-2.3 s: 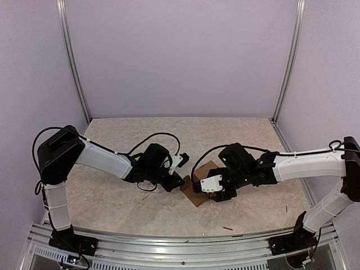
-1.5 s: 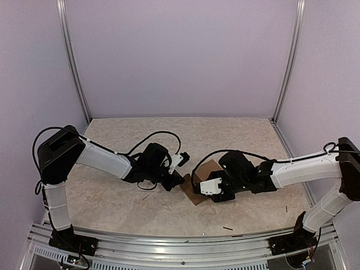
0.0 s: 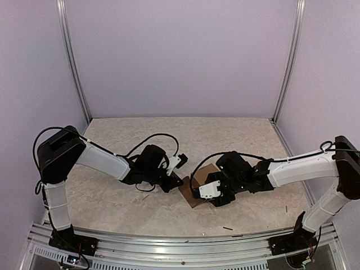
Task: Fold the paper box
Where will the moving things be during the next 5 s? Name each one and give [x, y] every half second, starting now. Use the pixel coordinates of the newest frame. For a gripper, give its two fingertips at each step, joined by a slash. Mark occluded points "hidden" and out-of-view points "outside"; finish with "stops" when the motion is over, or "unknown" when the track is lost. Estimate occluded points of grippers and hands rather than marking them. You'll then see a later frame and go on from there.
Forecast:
robot's left gripper: [182, 183]/[183, 183] [182, 183]/[182, 183] [181, 183]/[182, 183] [182, 182]/[182, 183] [179, 185]/[180, 186] [181, 178]/[182, 179] [180, 177]/[182, 179] [176, 177]/[180, 180] [178, 182]/[180, 183] stops
robot's right gripper: [210, 201]/[206, 183] [207, 200]/[205, 181] [206, 198]/[205, 181] [206, 197]/[205, 181] stops

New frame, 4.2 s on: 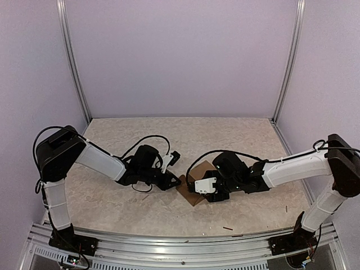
robot's left gripper: [179, 182]/[180, 183] [180, 182]/[181, 183] [180, 183]/[180, 183] [180, 183]/[181, 183] [181, 182]/[182, 182] [182, 181]/[182, 182] [182, 181]/[183, 182] [183, 181]/[183, 182] [184, 180]/[184, 181] stops

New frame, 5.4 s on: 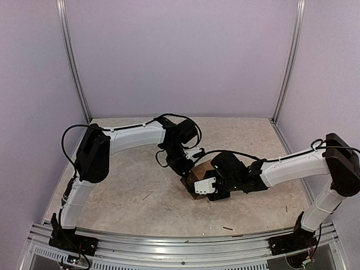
brown cardboard box: [202, 180] [203, 181] [205, 186] [206, 187] [206, 187] [207, 188] stops
robot's left gripper: [187, 178]/[188, 178] [190, 177]/[191, 178] [189, 174]/[194, 179] [187, 170]/[192, 175] [190, 175]/[194, 178] [194, 177]/[195, 178] [190, 180]/[193, 183] [187, 177]/[192, 179] [190, 178]/[193, 179] [191, 181]/[192, 182] [190, 183]/[191, 183]
robot's right gripper: [206, 195]/[204, 179] [207, 195]/[205, 180] [213, 203]/[209, 185] [219, 201]/[215, 183] [222, 198]/[219, 180] stops

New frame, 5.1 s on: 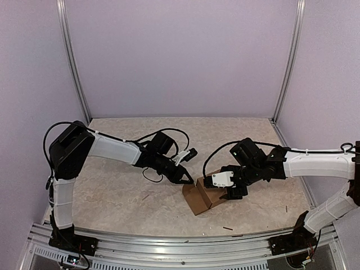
robot's left gripper: [192, 182]/[192, 182] [190, 182]/[193, 186] [185, 170]/[190, 172] [187, 184]/[191, 185] [191, 185]/[193, 185] [192, 186]/[193, 186] [194, 188]/[194, 189] [190, 185]/[194, 189] [183, 188]/[186, 192] [185, 186]/[188, 189] [188, 187]/[188, 187]
robot's right gripper: [221, 197]/[218, 179] [220, 195]/[218, 177] [220, 194]/[218, 176] [220, 194]/[218, 176] [220, 194]/[218, 176] [220, 195]/[218, 177] [220, 195]/[218, 177] [221, 196]/[219, 178] [223, 203]/[218, 182] [223, 208]/[217, 188] [217, 205]/[213, 185]

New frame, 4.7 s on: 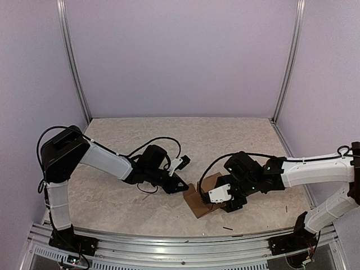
brown cardboard box: [208, 194] [206, 191] [203, 189] [199, 187] stops
robot's left gripper: [186, 187]/[188, 188] [187, 185]/[187, 185] [180, 181]/[180, 181] [178, 181]/[178, 181] [179, 182]/[179, 182] [180, 183]/[180, 184] [180, 184]/[181, 184] [181, 184]/[181, 185] [182, 182]/[182, 183] stops
robot's right gripper: [221, 207]/[216, 187] [215, 201]/[212, 181] [213, 203]/[209, 183] [207, 202]/[203, 181] stops

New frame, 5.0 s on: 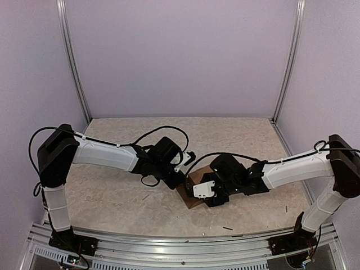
robot's left gripper: [183, 181]/[183, 181] [183, 181]/[183, 181] [182, 180]/[182, 181] [183, 180]/[183, 180] [182, 178]/[183, 179] [182, 178]/[182, 178] [184, 176]/[185, 177] [186, 175]/[186, 176] [179, 172]/[183, 175] [159, 182]/[167, 181] [165, 182]/[172, 179]
robot's right gripper: [204, 201]/[201, 183] [203, 201]/[201, 183] [202, 198]/[200, 182] [202, 198]/[200, 182] [202, 198]/[200, 182] [201, 198]/[200, 182] [202, 198]/[200, 182] [202, 198]/[200, 182] [208, 195]/[205, 176] [213, 176]/[215, 159] [218, 174]/[221, 161]

